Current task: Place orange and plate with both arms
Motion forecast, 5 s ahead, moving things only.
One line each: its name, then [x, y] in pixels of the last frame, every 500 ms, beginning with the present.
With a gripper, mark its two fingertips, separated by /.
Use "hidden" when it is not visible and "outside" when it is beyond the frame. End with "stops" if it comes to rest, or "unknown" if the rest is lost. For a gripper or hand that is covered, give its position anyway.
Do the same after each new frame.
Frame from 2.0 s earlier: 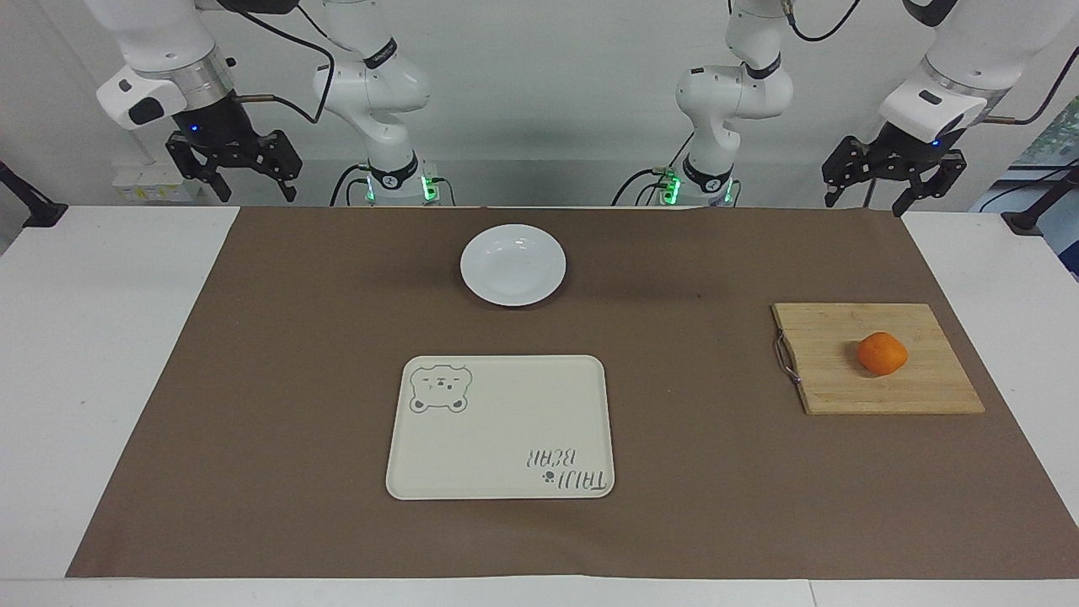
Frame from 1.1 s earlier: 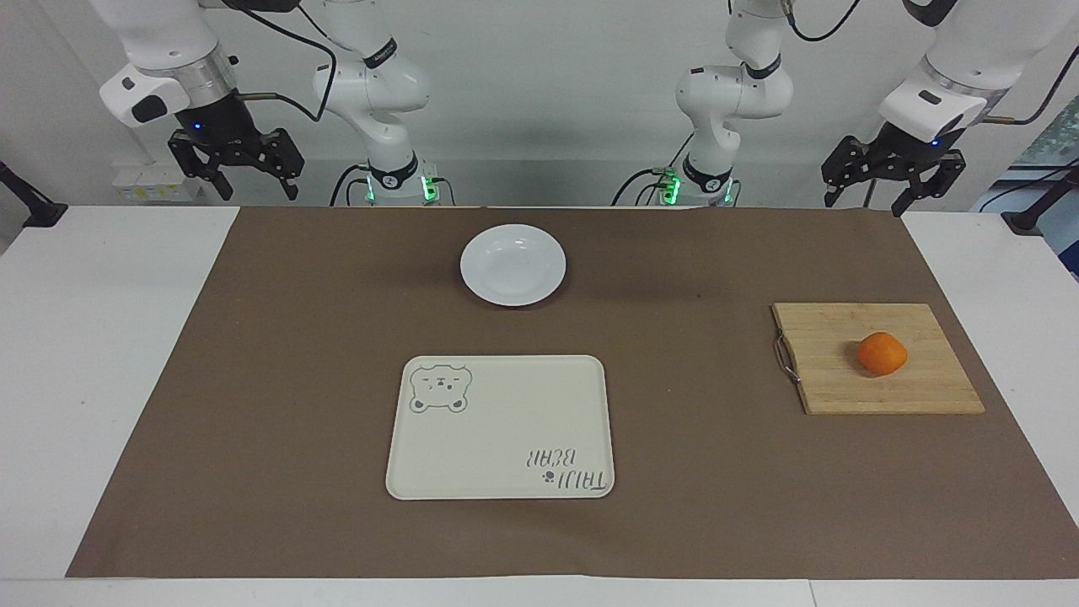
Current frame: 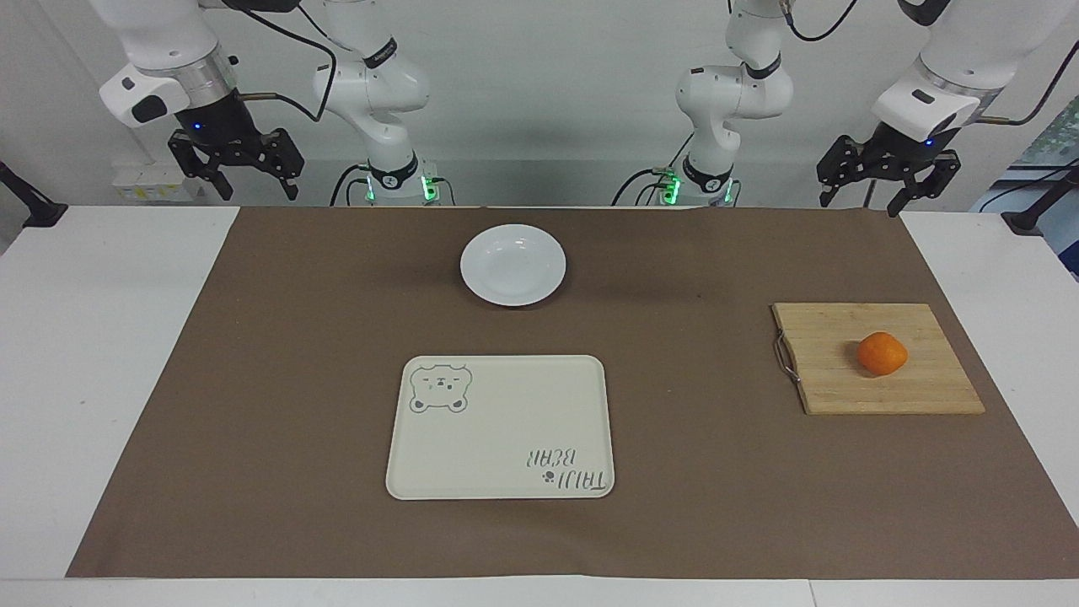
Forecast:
robot's left gripper: [828, 202]/[891, 211] [828, 202]/[891, 211] [828, 202]/[891, 211] [829, 203]/[892, 211] [847, 210]/[910, 217] [873, 266]/[931, 270] [890, 324]/[944, 327] [886, 345]/[935, 346] [879, 352]/[924, 348] [869, 355]/[911, 349] [864, 357]/[906, 351]

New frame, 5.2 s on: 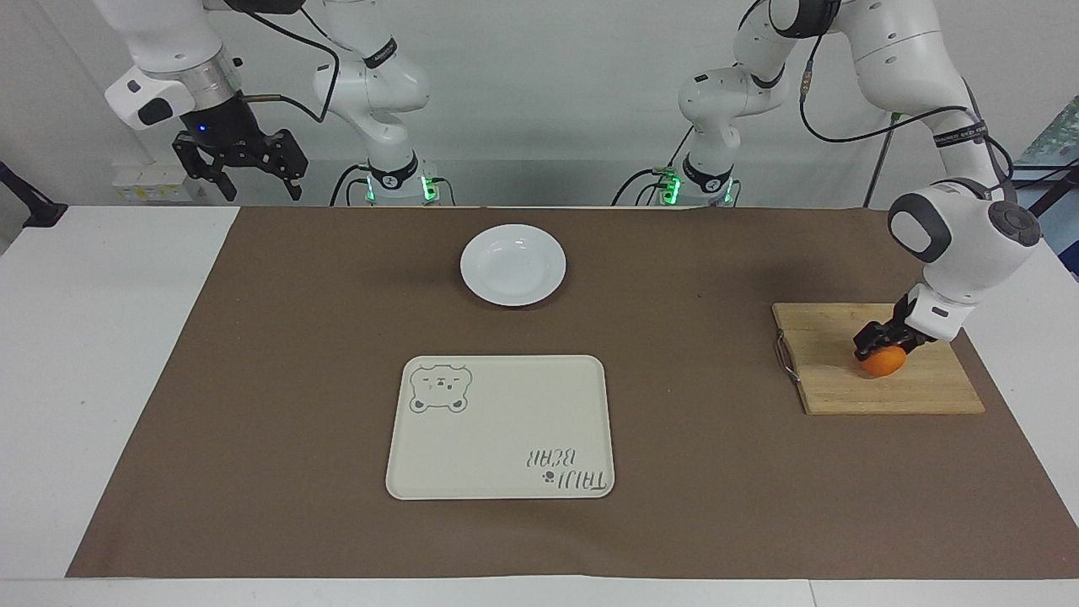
orange: [883, 354] [874, 353] [830, 352] [721, 328] [567, 278] [524, 262] stops
robot's left gripper: [864, 358]/[904, 352] [866, 358]/[901, 353] [789, 352]/[830, 356] [652, 323]/[690, 337] [546, 271]/[580, 285] [507, 257]/[538, 272] [496, 257]/[529, 274] [514, 255]/[554, 272] [587, 282]/[633, 293] [719, 308]/[771, 319] [790, 289]/[848, 301]
robot's right gripper: [234, 196]/[295, 196] [234, 196]/[295, 196] [234, 196]/[295, 196] [234, 196]/[295, 196] [234, 196]/[295, 196] [234, 196]/[295, 196] [228, 195]/[288, 196] [229, 195]/[289, 196] [256, 204]/[314, 200] [313, 228]/[364, 219] [364, 246]/[407, 235]

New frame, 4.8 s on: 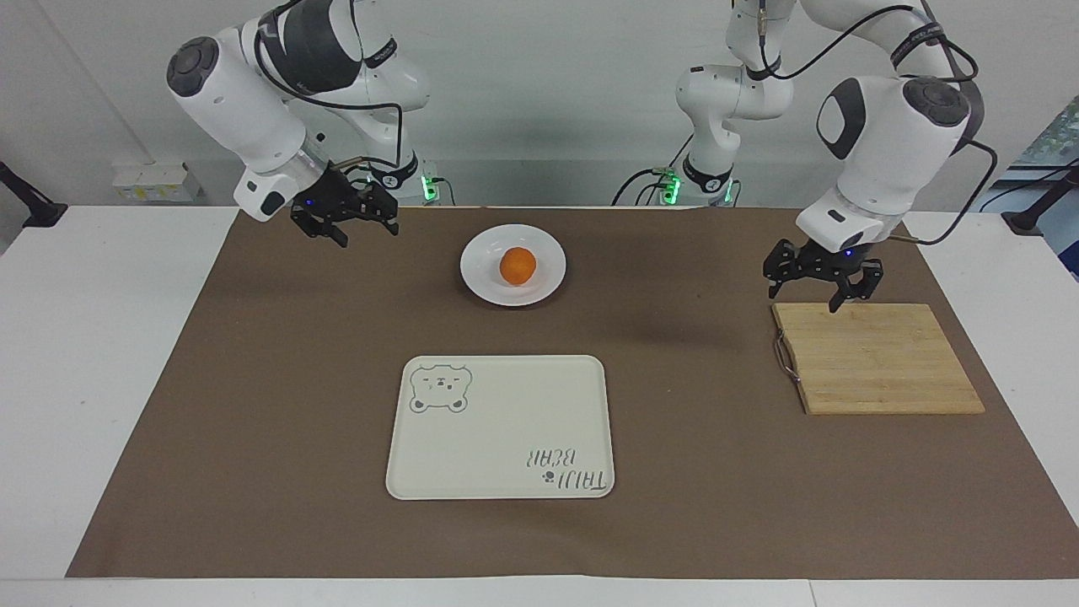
orange: [518, 266] [518, 266] [518, 266] [518, 266] [518, 266] [518, 266] [518, 266] [518, 266] [520, 265] [527, 257] [534, 243]
robot's left gripper: [771, 297]/[827, 309] [816, 271]/[877, 282] [832, 247]/[895, 258] [836, 239]/[900, 249] [852, 253]/[916, 261] [854, 252]/[919, 260] [846, 252]/[910, 261] [846, 252]/[910, 261] [847, 252]/[911, 260] [846, 250]/[910, 258] [839, 236]/[901, 246]
robot's right gripper: [342, 240]/[390, 229] [398, 258]/[436, 243] [418, 261]/[449, 241] [435, 263]/[460, 242] [446, 264]/[468, 245] [458, 261]/[479, 243] [466, 259]/[487, 241] [472, 259]/[489, 246] [479, 256]/[486, 251] stops

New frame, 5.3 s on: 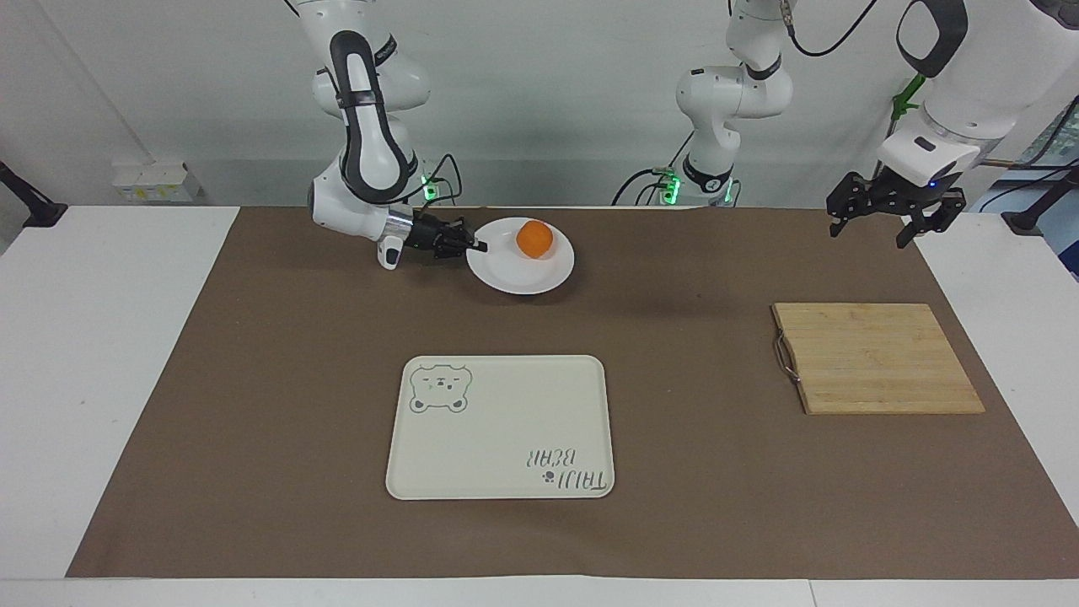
orange: [534, 238] [538, 235] [541, 243] [536, 303] [528, 376] [535, 398] [537, 397] [541, 404] [545, 405] [541, 403] [528, 391]
white plate: [521, 256] [524, 255] [526, 263] [517, 307] [504, 364] [503, 398] [505, 406] stops
robot's right gripper: [485, 249]/[486, 248] [489, 246]/[490, 246] [486, 261]/[487, 261] [471, 302]/[472, 302] [463, 348]/[464, 348] [464, 374]/[465, 374] [465, 389]/[466, 389] [472, 389]/[473, 389] [472, 387]/[474, 387] [459, 393]/[473, 389] [431, 396]/[461, 387]

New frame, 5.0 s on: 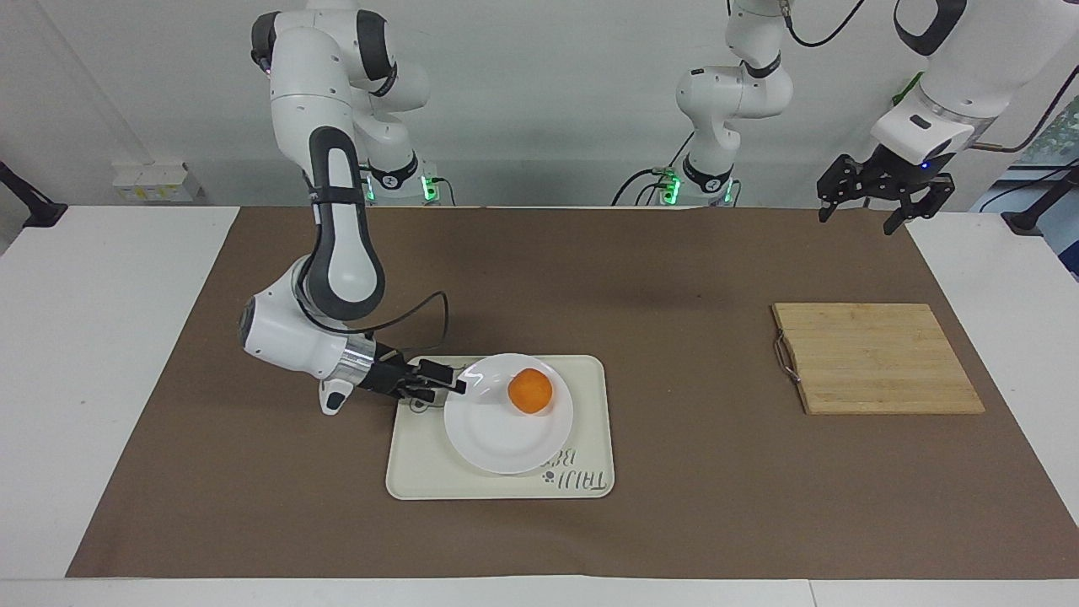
robot's left gripper: [827, 218]/[888, 228] [829, 211]/[889, 221] [834, 211]/[896, 220] [839, 207]/[902, 215] stops
robot's right gripper: [433, 396]/[462, 388] [392, 396]/[431, 384] [338, 382]/[390, 375] [280, 336]/[337, 332] [237, 271]/[295, 270] [212, 216]/[272, 217] [221, 198]/[278, 202] [215, 178]/[276, 182] [226, 182]/[286, 185] stops

